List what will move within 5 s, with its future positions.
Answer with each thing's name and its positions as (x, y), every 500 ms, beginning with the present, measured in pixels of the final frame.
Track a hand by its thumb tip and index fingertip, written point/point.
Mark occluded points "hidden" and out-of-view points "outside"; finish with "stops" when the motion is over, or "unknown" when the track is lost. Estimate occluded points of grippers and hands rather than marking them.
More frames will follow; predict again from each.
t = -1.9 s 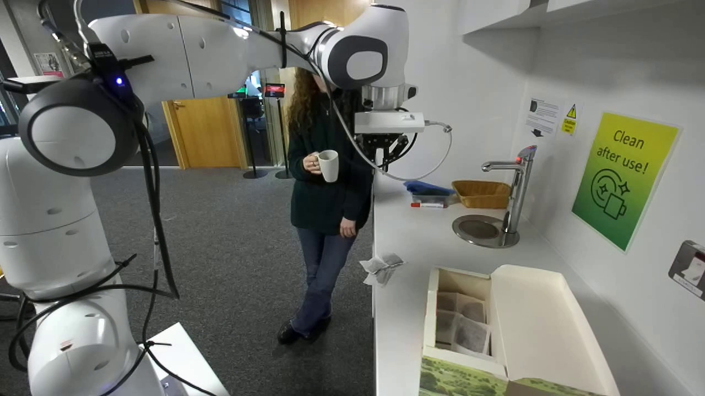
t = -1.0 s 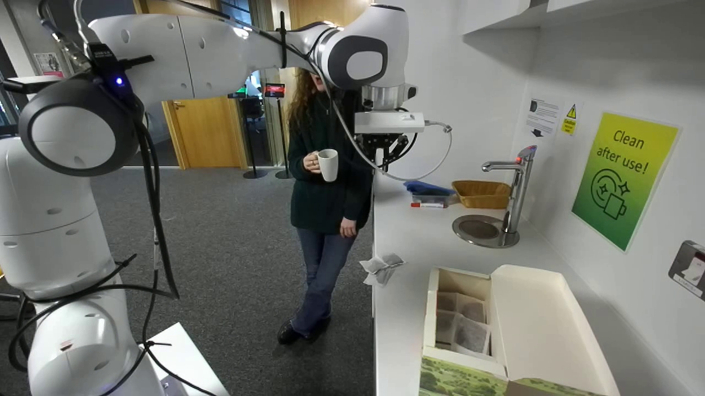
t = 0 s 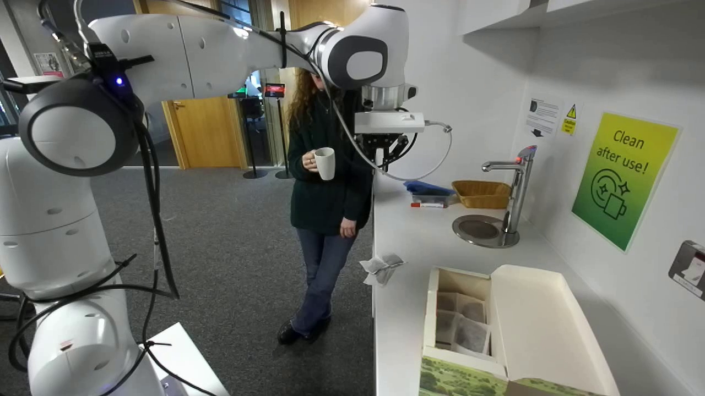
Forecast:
white mug: (324, 164) (322, 166) (320, 166) (311, 171) (298, 179) (289, 176) (289, 130) (282, 98) (287, 97) (305, 104) (323, 112)
hand on the left: (314, 152)/(314, 157) (312, 153)/(312, 160) (311, 153)/(311, 159) (307, 156)/(305, 162) (302, 162)/(297, 169) (294, 161)/(288, 167) (284, 129)/(281, 132) (285, 109)/(276, 108) (291, 106)/(280, 106) (301, 108)/(297, 111) (312, 111)/(314, 117)
hand on the right: (342, 231)/(344, 236) (339, 231)/(341, 237) (339, 231)/(341, 238) (342, 232)/(343, 239) (345, 232)/(345, 241) (343, 225)/(343, 235) (337, 171)/(342, 176) (354, 135)/(358, 133) (351, 149)/(355, 149) (338, 174)/(338, 177) (324, 198)/(322, 206)

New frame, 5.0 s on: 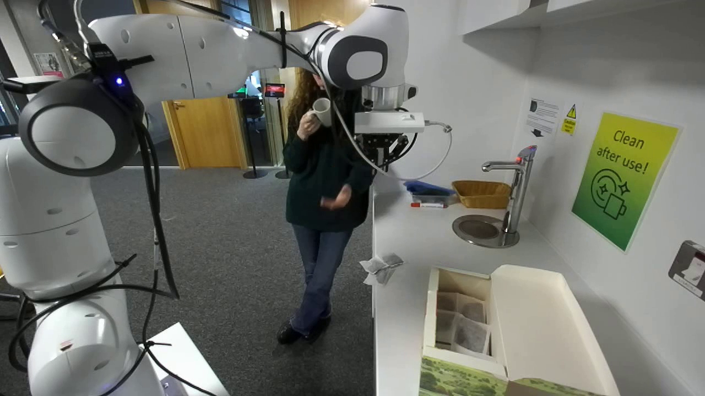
white mug: (323, 112) (328, 147) (311, 136) (283, 122) (279, 132) (292, 140) (295, 171) (287, 172) (288, 174) (293, 175) (296, 172)
hand on the left: (312, 111)/(314, 117) (327, 132)/(323, 138) (315, 130)/(308, 135) (296, 122)/(284, 127) (296, 121)/(284, 127) (296, 138)/(291, 143) (286, 165)/(283, 172) (282, 163)/(278, 170) (287, 160)/(278, 169) (291, 160)/(283, 167) (296, 156)/(288, 164)
hand on the right: (324, 198)/(322, 206) (336, 232)/(338, 239) (336, 231)/(339, 237) (337, 232)/(340, 239) (338, 232)/(340, 240) (328, 214)/(324, 222) (301, 170)/(285, 181) (292, 163)/(279, 178) (292, 166)/(279, 176) (294, 164)/(283, 170) (299, 159)/(288, 171)

